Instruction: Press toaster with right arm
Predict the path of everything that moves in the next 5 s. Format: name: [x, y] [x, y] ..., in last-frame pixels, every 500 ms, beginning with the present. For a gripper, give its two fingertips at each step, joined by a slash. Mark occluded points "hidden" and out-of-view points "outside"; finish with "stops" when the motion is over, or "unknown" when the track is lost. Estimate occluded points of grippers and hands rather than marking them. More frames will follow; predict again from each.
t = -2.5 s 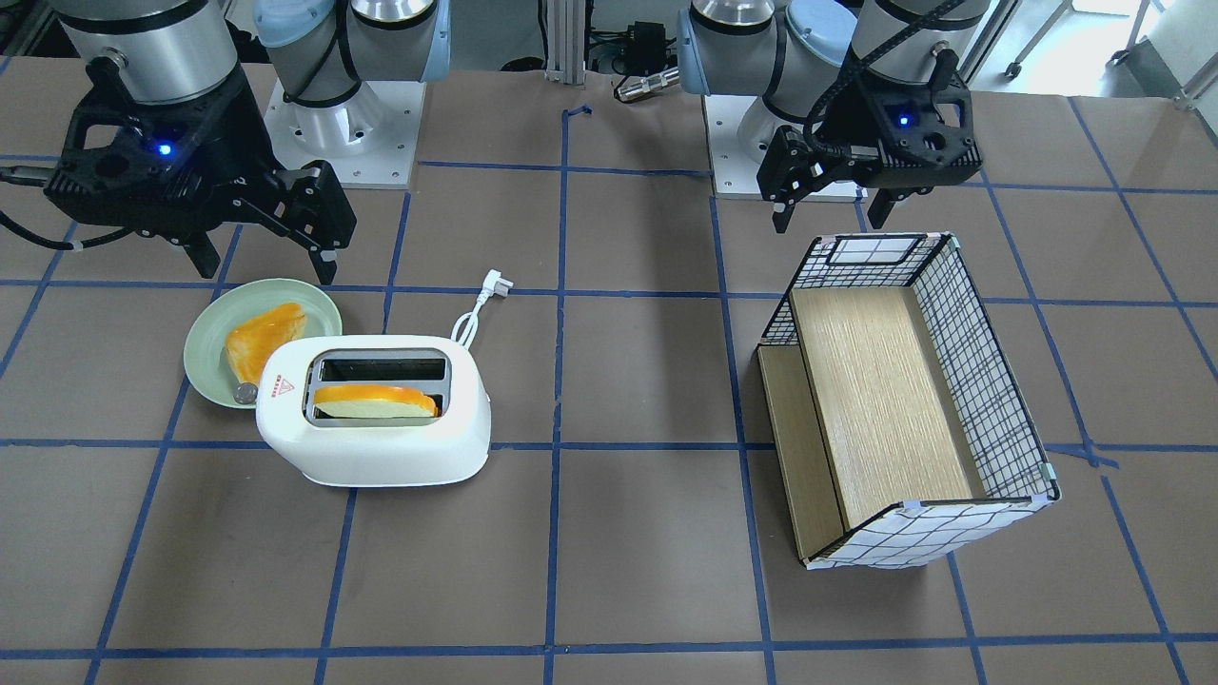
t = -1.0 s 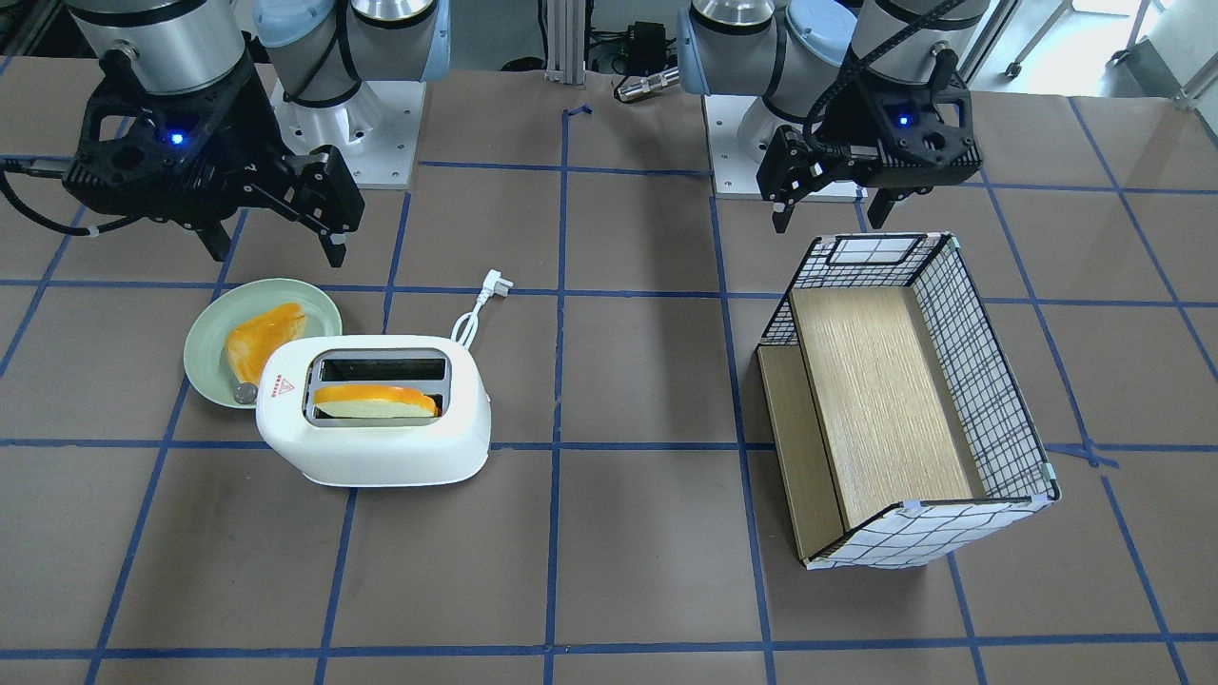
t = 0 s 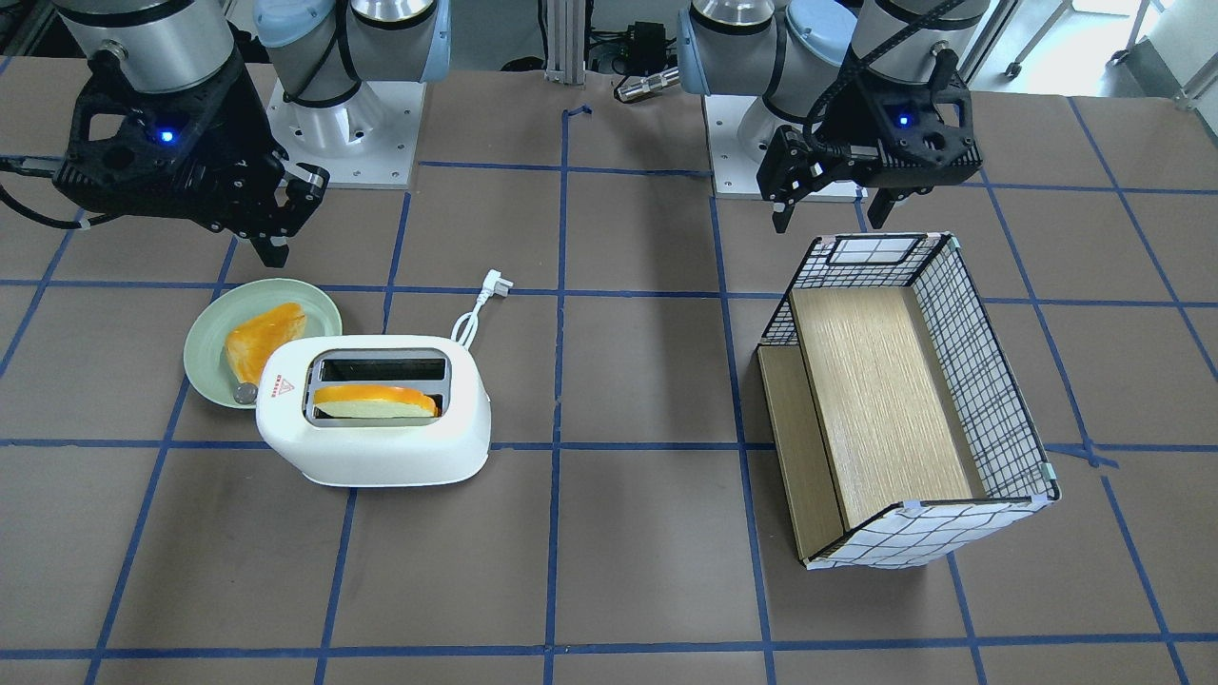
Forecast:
robot's right gripper: [288, 261]/[273, 260] [279, 261]/[279, 261] [185, 289]/[184, 289] [149, 314]/[149, 314] [171, 337]/[171, 337] [204, 355]/[203, 355] [238, 370]/[237, 370] [231, 367]/[231, 367] [249, 374]/[249, 374] [249, 382]/[248, 382] [250, 384]/[250, 385]

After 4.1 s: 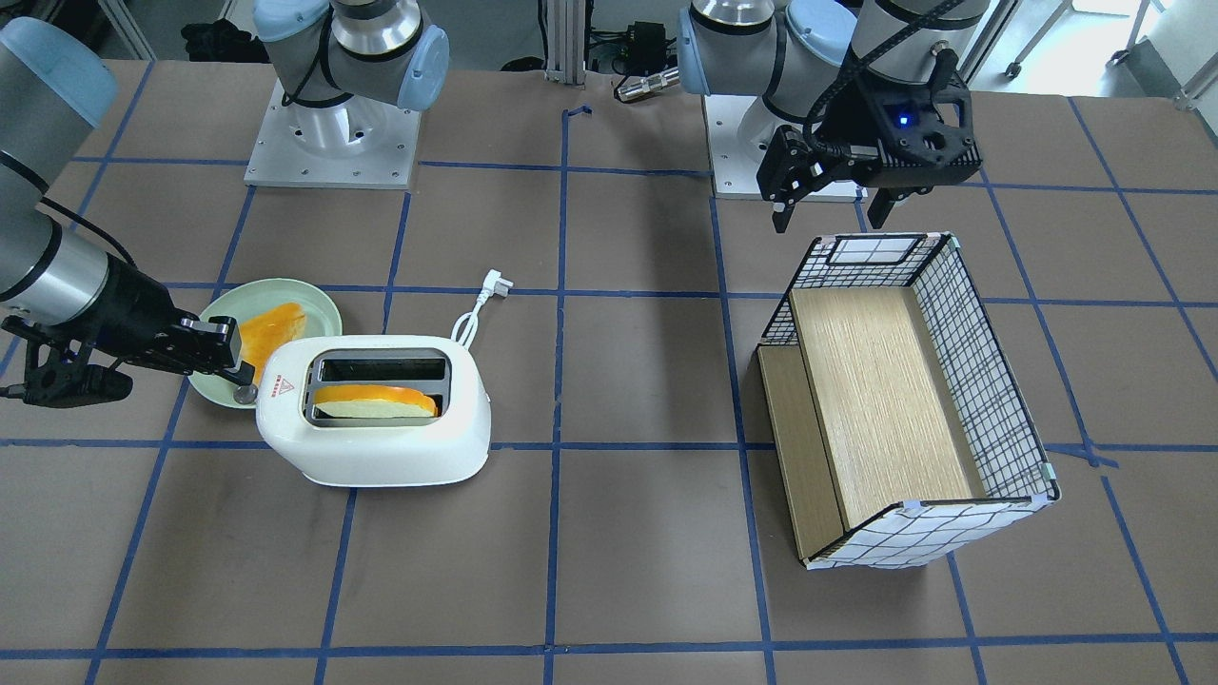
robot's right gripper: [250, 376]/[250, 376] [248, 383]/[248, 383] [251, 385]/[251, 385] [252, 388]/[251, 388] [253, 391]/[253, 391] [255, 394]/[255, 394] [258, 399]/[257, 399] stops

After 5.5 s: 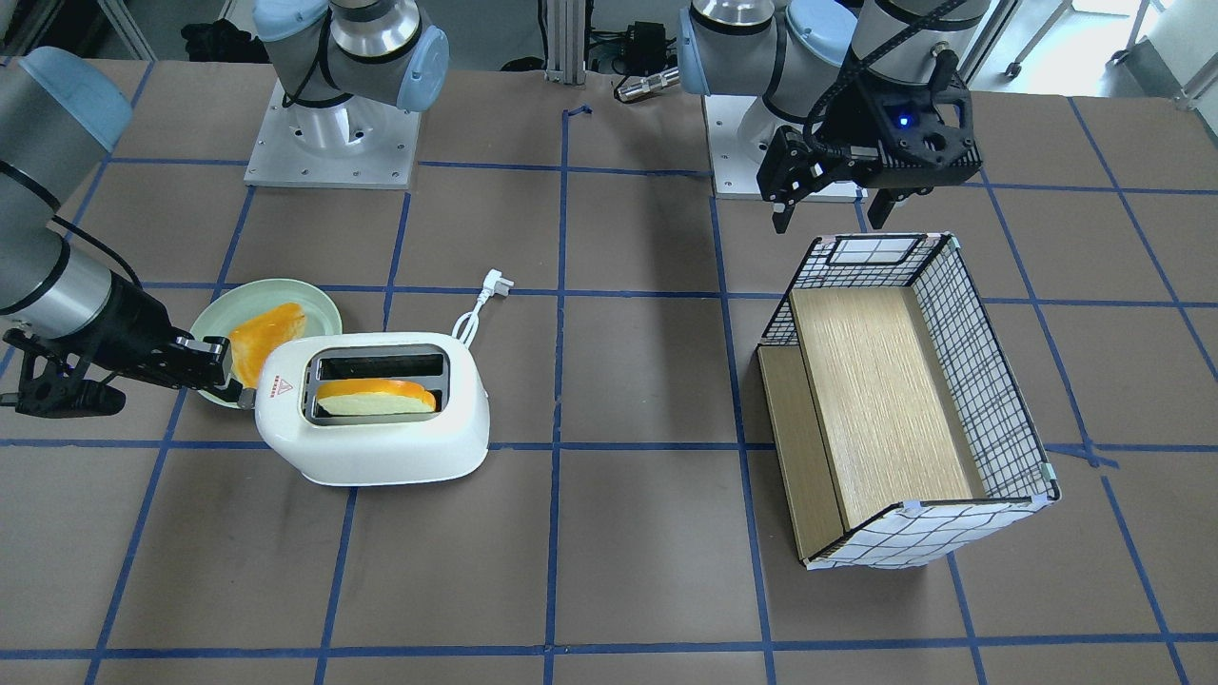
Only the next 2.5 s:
robot's right gripper: [239, 393]/[239, 393] [191, 356]/[190, 356] [157, 294]/[157, 294] [262, 269]/[261, 269] [305, 269]/[278, 267] [334, 266]/[240, 260]

